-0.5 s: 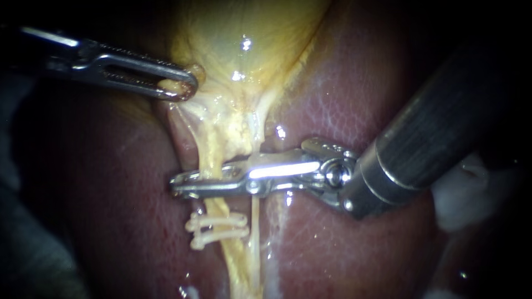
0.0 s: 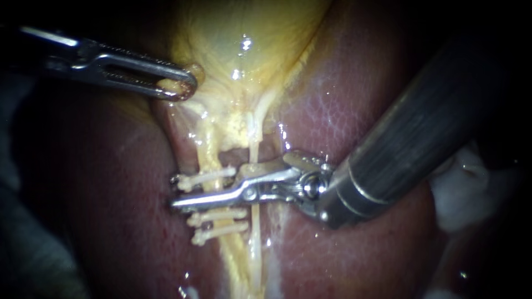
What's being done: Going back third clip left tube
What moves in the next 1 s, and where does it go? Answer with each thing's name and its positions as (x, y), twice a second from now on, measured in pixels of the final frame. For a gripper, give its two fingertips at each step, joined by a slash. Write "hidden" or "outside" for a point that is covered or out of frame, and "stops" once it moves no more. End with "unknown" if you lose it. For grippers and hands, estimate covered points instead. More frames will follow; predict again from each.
right gripper: (173, 180)/(173, 203) (231, 177)/(227, 214) (306, 145)/(303, 199)

